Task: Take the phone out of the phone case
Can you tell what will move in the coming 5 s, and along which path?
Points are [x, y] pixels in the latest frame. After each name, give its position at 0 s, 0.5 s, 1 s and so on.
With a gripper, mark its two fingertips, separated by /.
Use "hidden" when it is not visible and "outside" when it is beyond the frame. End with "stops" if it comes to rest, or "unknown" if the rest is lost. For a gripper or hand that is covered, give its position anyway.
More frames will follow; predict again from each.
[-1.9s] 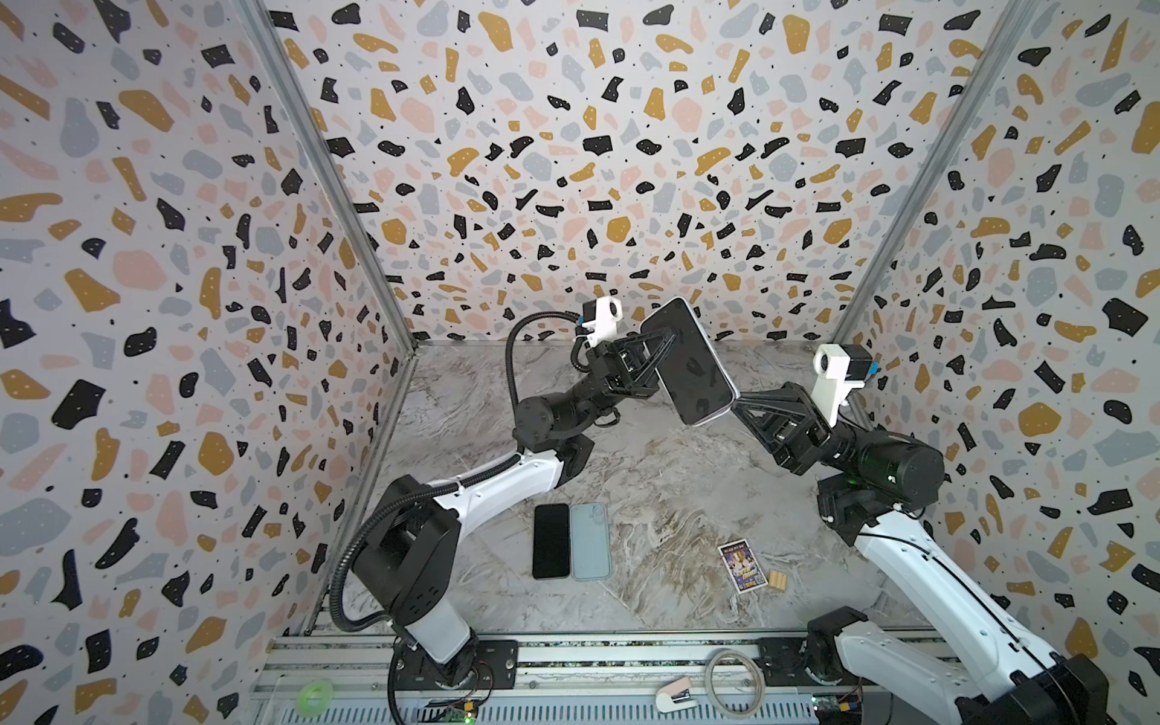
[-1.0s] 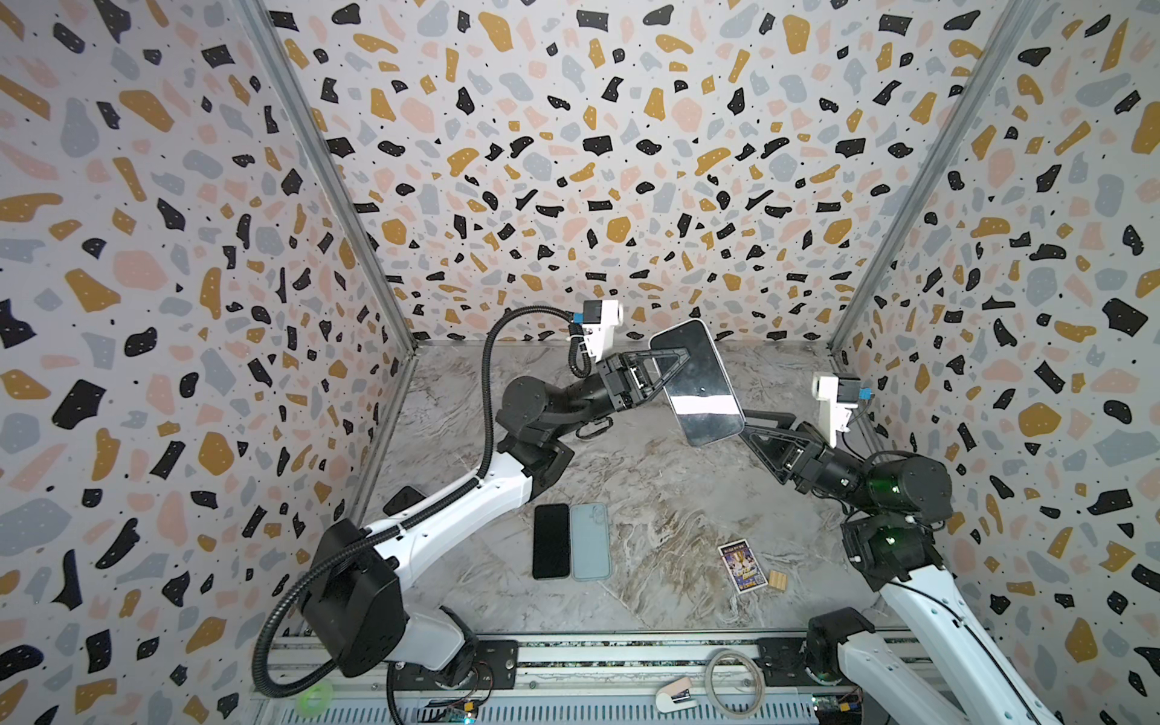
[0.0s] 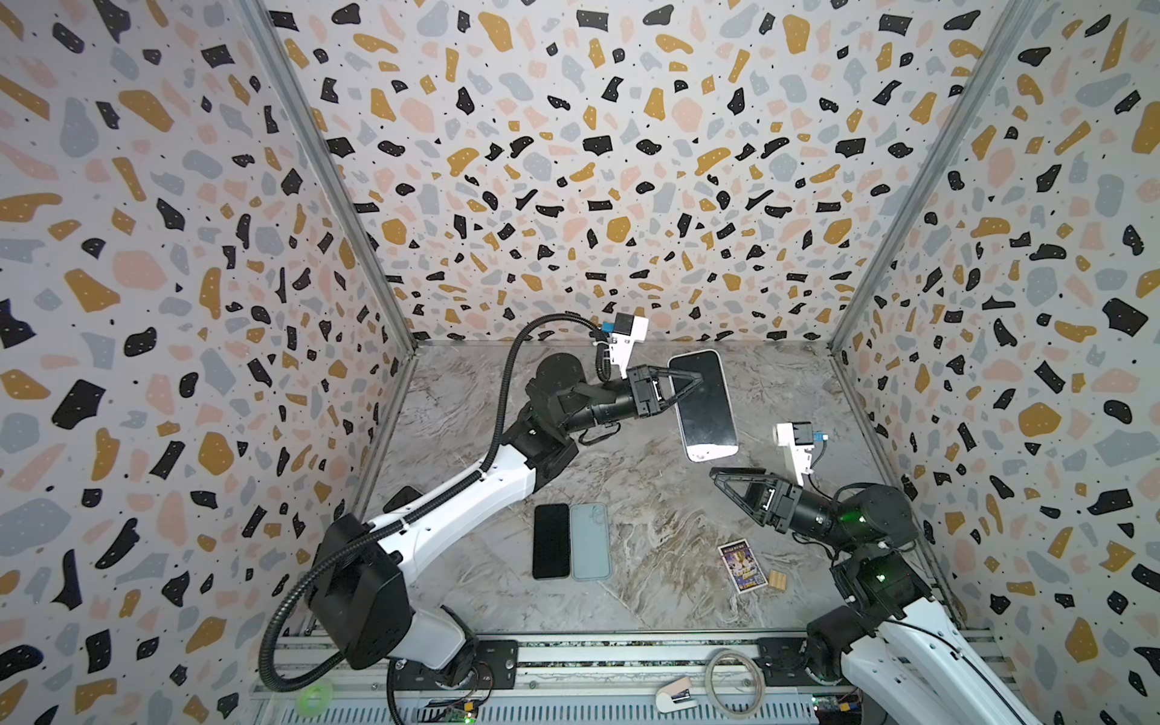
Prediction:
black phone: [703, 404] [705, 407] [703, 406] [701, 406] [698, 405] [696, 405] [698, 411] [699, 418] [702, 427] [705, 436] [705, 445]
light blue phone case: [703, 404] [705, 407] [703, 406] [701, 406] [698, 405] [696, 405] [698, 411] [699, 418] [702, 427] [705, 436] [705, 445]
robot's left gripper: [701, 380]/[703, 379] [703, 382]/[704, 381] [702, 383]/[703, 382] [699, 383]/[700, 383] [696, 384]/[697, 384] [695, 384]/[696, 384] [694, 382]/[695, 382] [701, 397]/[702, 397] [701, 403]/[703, 403] [706, 415]/[707, 414] [705, 425]/[707, 424]
robot's right gripper: [716, 477]/[711, 471] [714, 467]/[710, 463] [712, 463]/[708, 460] [713, 460]/[709, 458] [711, 459]/[707, 458] [709, 458]/[705, 457] [708, 455]/[704, 455] [714, 447]/[710, 449] [717, 456]/[714, 458] [720, 467]/[719, 467] [721, 477]/[719, 477]

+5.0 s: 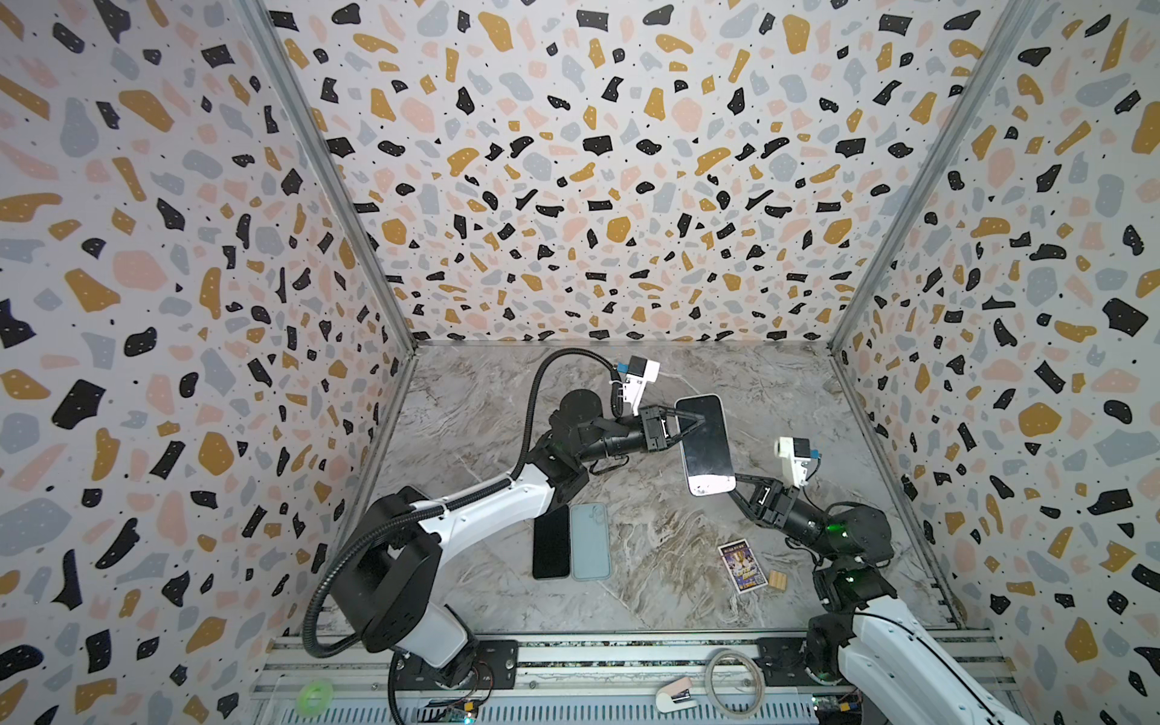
robot's left gripper: [705, 423]/[706, 423] [708, 441]/[713, 439] [703, 455]/[718, 451] [667, 433]/[697, 439] [648, 393]/[697, 428] [694, 453]/[727, 511] [718, 474]/[732, 523] [720, 472]/[731, 515] [716, 462]/[727, 500] [716, 463]/[725, 495] [722, 464]/[728, 490]

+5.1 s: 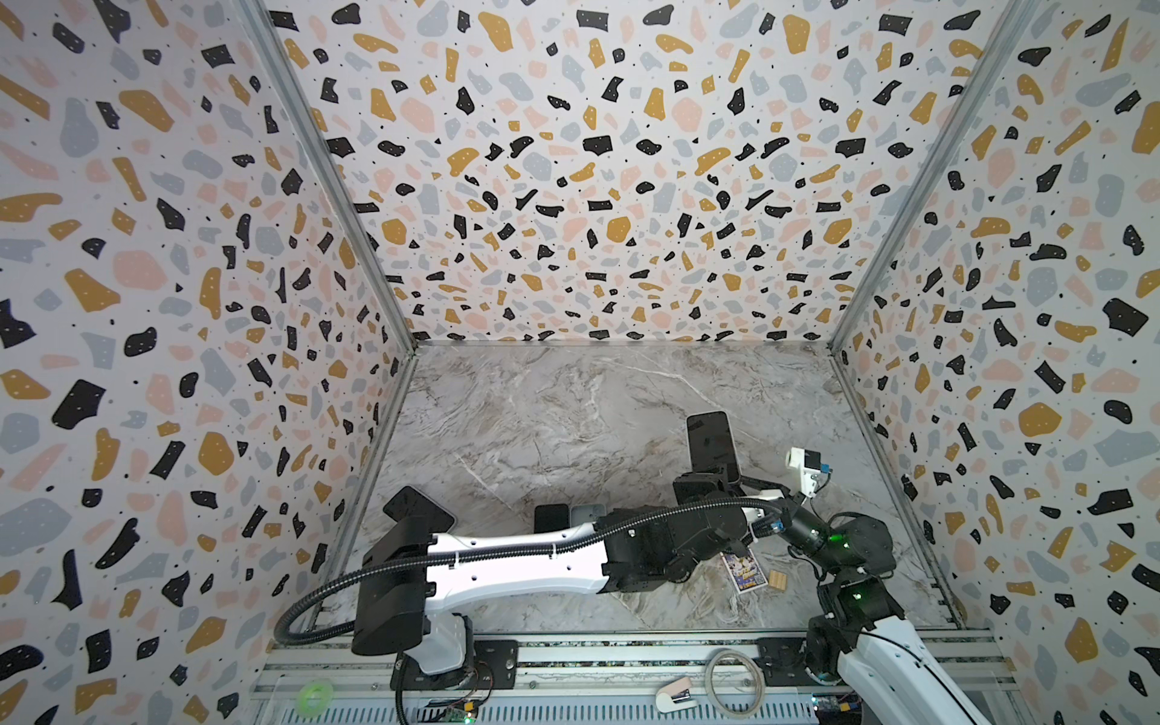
black phone: [712, 451] [712, 459] [714, 461] [714, 466] [713, 469] [703, 465] [684, 468] [666, 488] [653, 512] [640, 536] [634, 546]
light blue phone case: [712, 453] [712, 459] [714, 461] [714, 466] [713, 469] [709, 463] [707, 457] [705, 467] [693, 491] [681, 514] [674, 530]
robot's left gripper: [722, 464]/[728, 489] [721, 463]/[726, 481] [721, 462]/[725, 478] [722, 465]/[724, 472] [721, 467]/[722, 473] [709, 458]/[711, 464] [691, 462]/[693, 467] [670, 502]/[672, 507] [652, 532]/[654, 536] [646, 548]/[647, 552] [642, 551]/[644, 555]
robot's right gripper: [729, 478]/[728, 480] [728, 480]/[727, 481] [728, 479]/[727, 481] [729, 479]/[728, 481] [728, 481]/[727, 483] [726, 484]/[726, 486] [725, 486]/[725, 488] [722, 494]/[723, 496] [713, 517]/[715, 520] [698, 538]/[699, 541] [692, 554]/[694, 556]

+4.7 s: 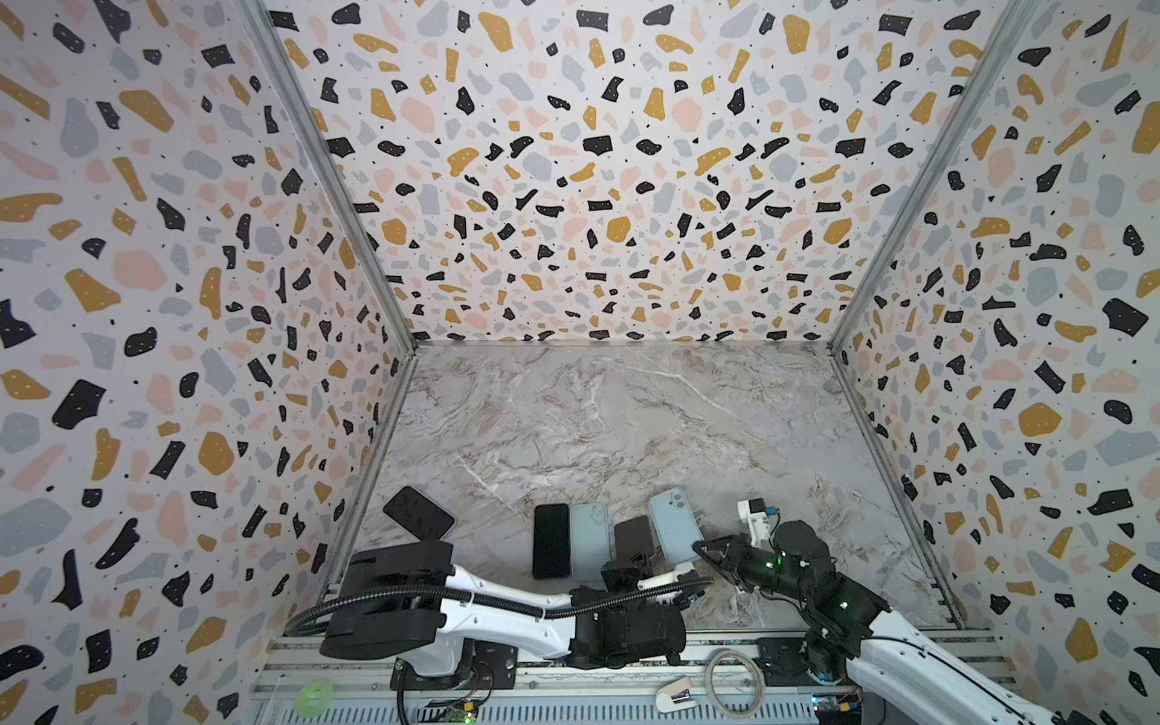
black phone: [634, 547] [633, 544] [631, 544] [631, 544] [629, 542] [627, 540] [627, 541] [622, 541] [607, 539] stops
light blue phone case: [676, 526] [673, 535] [670, 538] [669, 540] [669, 541] [669, 543] [668, 547] [662, 547] [646, 543] [637, 537] [634, 529]
black phone: [551, 540] [551, 540] [551, 540] [551, 540] [551, 540] [551, 540] [551, 540] [547, 540] [532, 539] stops
robot's left gripper: [644, 552]/[645, 556] [641, 551]/[643, 555] [640, 553]/[642, 559] [641, 560]/[643, 567] [641, 564]/[644, 579] [639, 556]/[645, 575] [609, 497]/[647, 526] [588, 487]/[631, 513] [568, 474]/[616, 496] [560, 471]/[610, 492] [555, 472]/[607, 491]
robot's right gripper: [694, 548]/[696, 551] [690, 559]/[692, 561] [686, 558]/[688, 561] [686, 559]/[688, 562] [685, 561]/[687, 563] [687, 563]/[689, 565] [686, 574]/[689, 576] [676, 571]/[679, 574] [655, 567]/[658, 570] [650, 563]/[653, 565] [644, 552]/[647, 555]

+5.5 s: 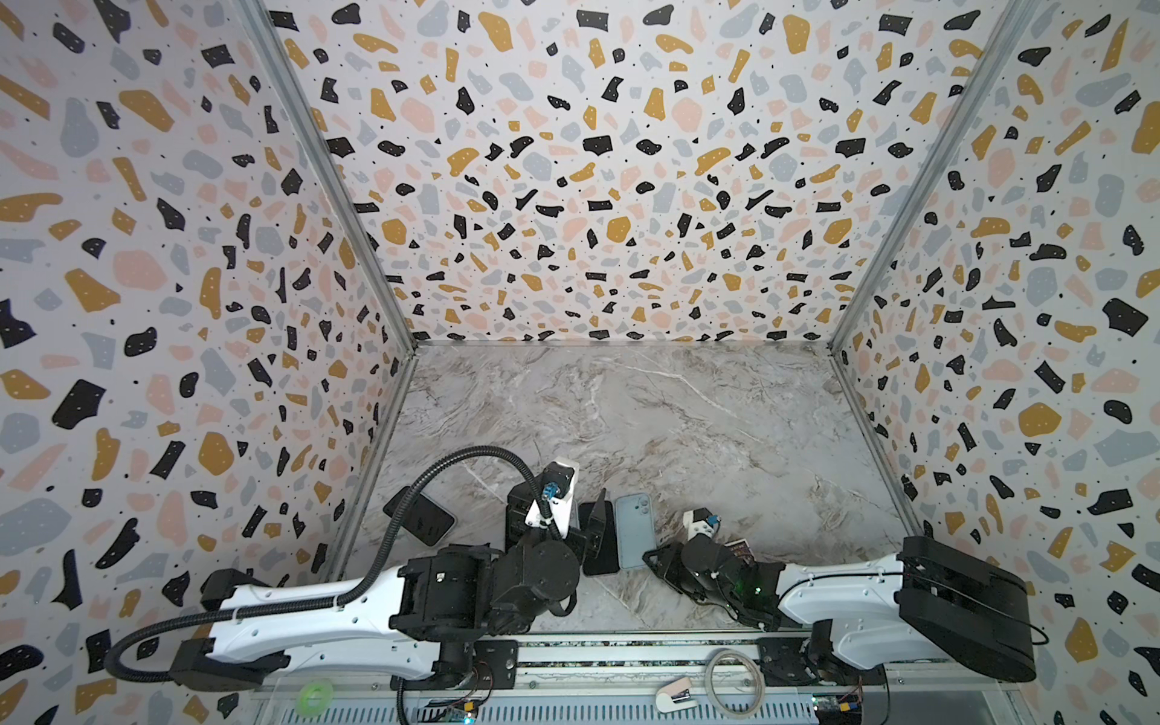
robot's left gripper: [550, 472]/[603, 490] [549, 473]/[604, 491] [550, 475]/[606, 493] [518, 467]/[576, 471] [485, 470]/[541, 461] [472, 475]/[526, 459] [428, 484]/[470, 447] [406, 526]/[433, 482] [409, 546]/[437, 506] stops
robot's right gripper: [645, 556]/[650, 560] [636, 550]/[657, 564] [639, 539]/[664, 551] [639, 526]/[666, 533] [629, 527]/[657, 533] [628, 521]/[656, 525] [647, 478]/[681, 481] [661, 489]/[697, 490] stops

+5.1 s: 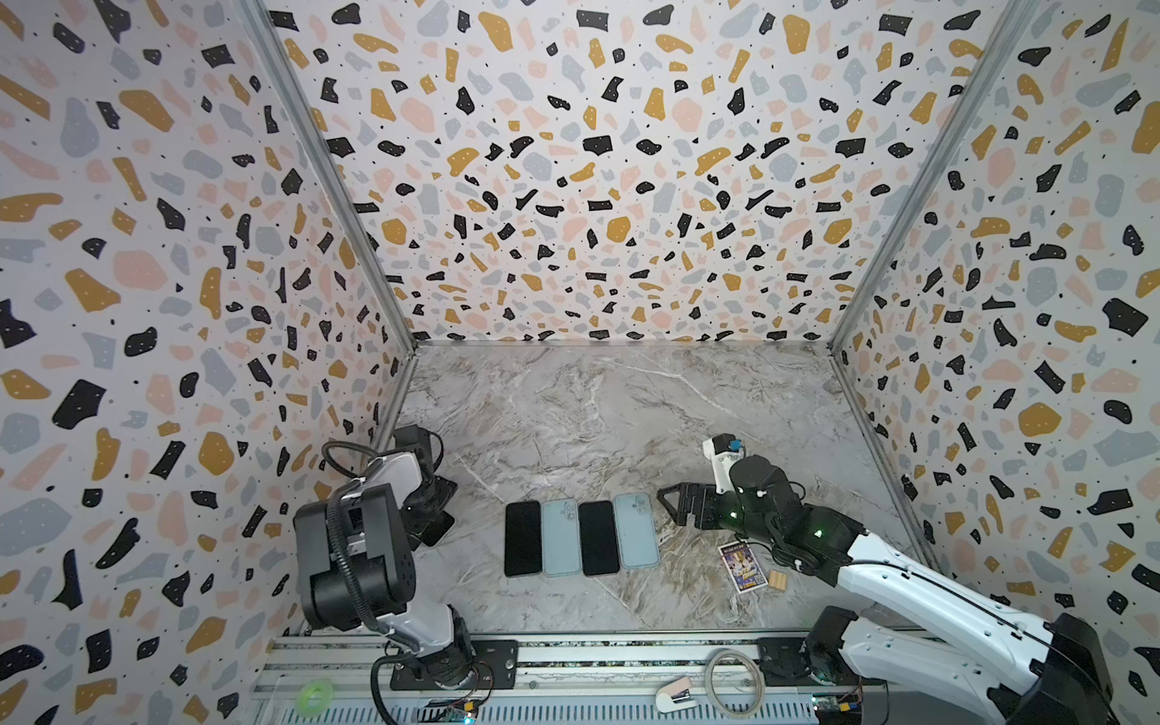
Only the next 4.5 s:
black phone with pale rim: [419, 515] [419, 515] [419, 516] [420, 517] [434, 506] [448, 495] [491, 477] [506, 473] [515, 466] [519, 463]
robot's left gripper: [410, 547]/[439, 506] [408, 542]/[436, 503] [409, 539]/[434, 504] [413, 537]/[436, 506] [421, 536]/[443, 503] [441, 508]/[463, 476] [483, 487]/[506, 458] [497, 484]/[519, 456] [507, 480]/[529, 452] [514, 478]/[536, 451]
robot's right gripper: [659, 494]/[696, 495] [659, 495]/[695, 496] [660, 496]/[696, 497] [664, 493]/[699, 496] [663, 492]/[697, 495] [640, 488]/[668, 489] [595, 486]/[619, 483] [545, 483]/[564, 477] [532, 487]/[545, 483] [533, 480]/[539, 479]

